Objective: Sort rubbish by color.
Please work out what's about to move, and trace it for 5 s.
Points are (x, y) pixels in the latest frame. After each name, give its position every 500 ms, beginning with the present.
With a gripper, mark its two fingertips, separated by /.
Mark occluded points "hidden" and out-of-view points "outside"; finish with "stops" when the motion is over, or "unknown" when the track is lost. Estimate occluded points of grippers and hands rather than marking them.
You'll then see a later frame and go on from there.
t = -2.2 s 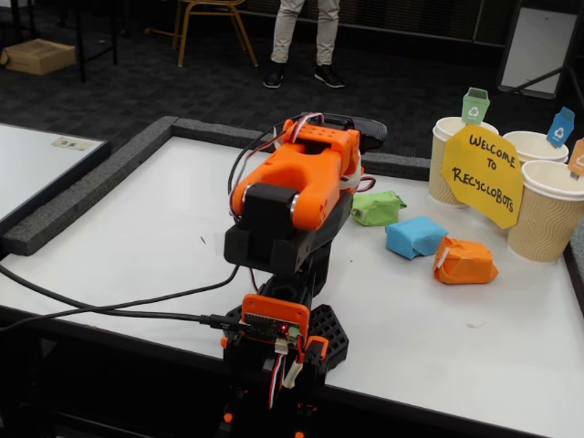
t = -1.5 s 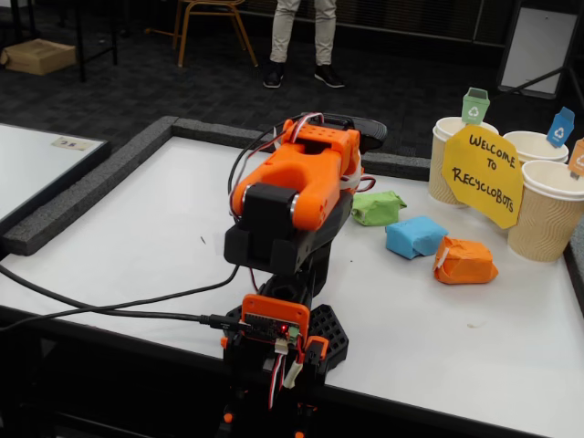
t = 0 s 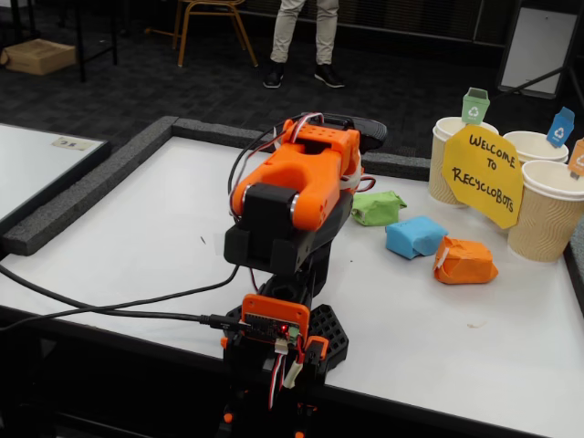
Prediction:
gripper: (332, 237)/(333, 235) (332, 237)/(333, 235) (332, 237)/(333, 235) (332, 237)/(333, 235) (332, 237)/(333, 235) (328, 236)/(329, 234) (330, 237)/(331, 235) (346, 237)/(348, 234) (360, 192)/(362, 189) (387, 168)/(389, 165) (399, 147)/(400, 145)

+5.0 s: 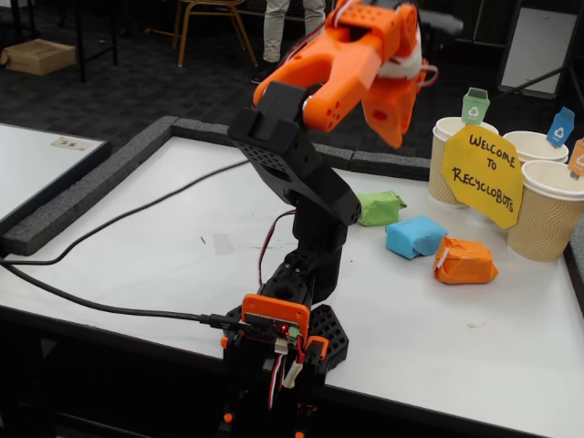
orange paper packet: (464, 261) (464, 261) (464, 261) (464, 261) (464, 261) (464, 261) (464, 261) (464, 261) (464, 261) (465, 263) (471, 248)
gripper: (399, 147)/(400, 145) (403, 104)/(404, 101) (414, 95)/(415, 93) (435, 59)/(436, 56) (444, 54)/(445, 51) (447, 95)/(448, 93) (451, 153)/(451, 152) (476, 199)/(474, 194) (470, 243)/(467, 231) (477, 270)/(473, 255) (479, 276)/(478, 273)

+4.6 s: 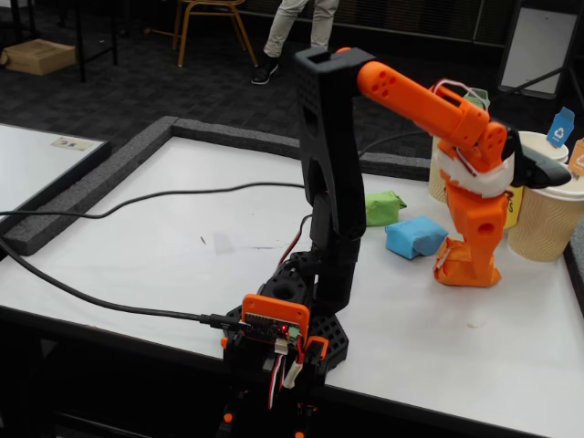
orange paper packet: (466, 264) (473, 244) (479, 224) (481, 164) (483, 104) (487, 51) (545, 65) (575, 89) (579, 105) hidden hidden
gripper: (477, 274)/(474, 260) (475, 275)/(474, 272) (487, 232)/(487, 230) (497, 160)/(497, 157) (492, 108)/(492, 105) (499, 54)/(498, 52) (559, 56)/(557, 54) outside outside outside outside

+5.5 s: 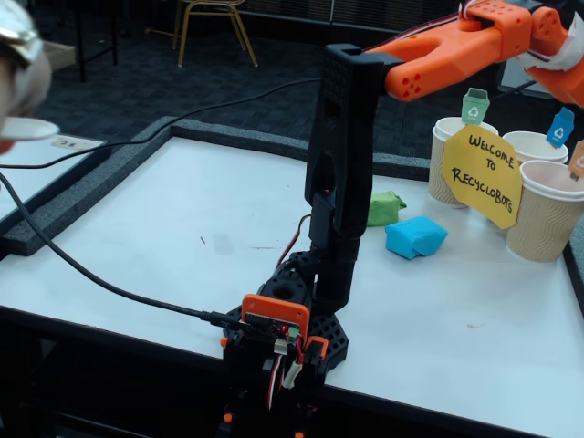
gripper: outside (576, 127)/(576, 127) (518, 56)/(518, 56) (473, 65)/(473, 65) (425, 73)/(425, 73) (412, 88)/(412, 88) (396, 109)/(396, 108) (376, 121)/(376, 120) (375, 138)/(375, 138) (414, 144)/(414, 143) (456, 162)/(456, 162)

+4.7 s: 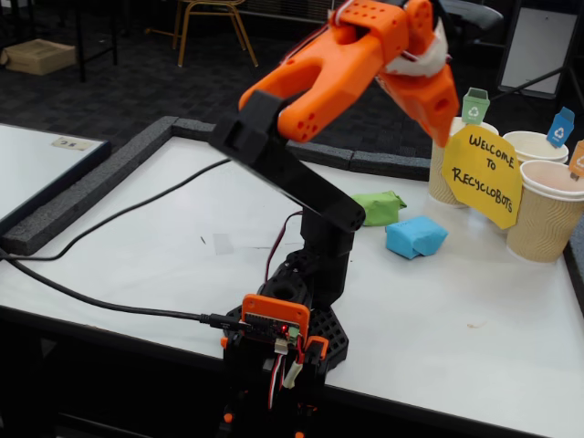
blue paper packet: (415, 237) (415, 237) (415, 237) (415, 237) (415, 237) (415, 237) (415, 237) (415, 237) (415, 237) (415, 237) (402, 238)
gripper: (441, 147)/(441, 147) (458, 171)/(458, 171) (453, 173)/(453, 173) (444, 191)/(444, 191) (439, 217)/(439, 217) (441, 224)/(425, 213) (444, 212)/(430, 199) (450, 204)/(440, 188) (441, 221)/(433, 206) (435, 242)/(426, 226) (437, 241)/(436, 240)

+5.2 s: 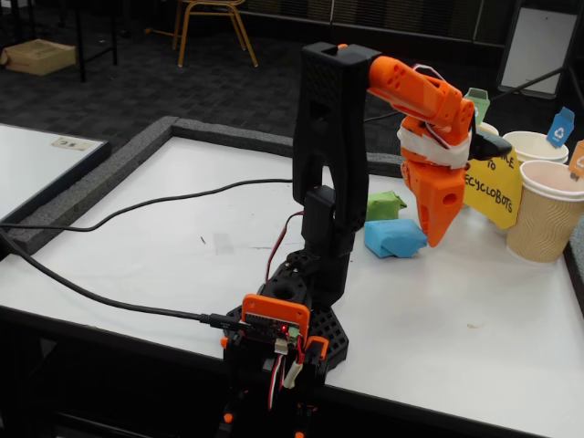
blue paper packet: (395, 238) (393, 238) (393, 238) (395, 236) (396, 234) (399, 192) (402, 128) (399, 99) (438, 74) (480, 50) (517, 62)
gripper: (432, 245)/(432, 245) (428, 243)/(423, 230) (406, 236)/(402, 221) (406, 248)/(401, 231) (407, 257)/(405, 251) (418, 224)/(417, 219) (424, 142)/(422, 134) (430, 101)/(424, 94) (469, 73)/(462, 68) (513, 45)/(505, 42) (549, 58)/(542, 55)

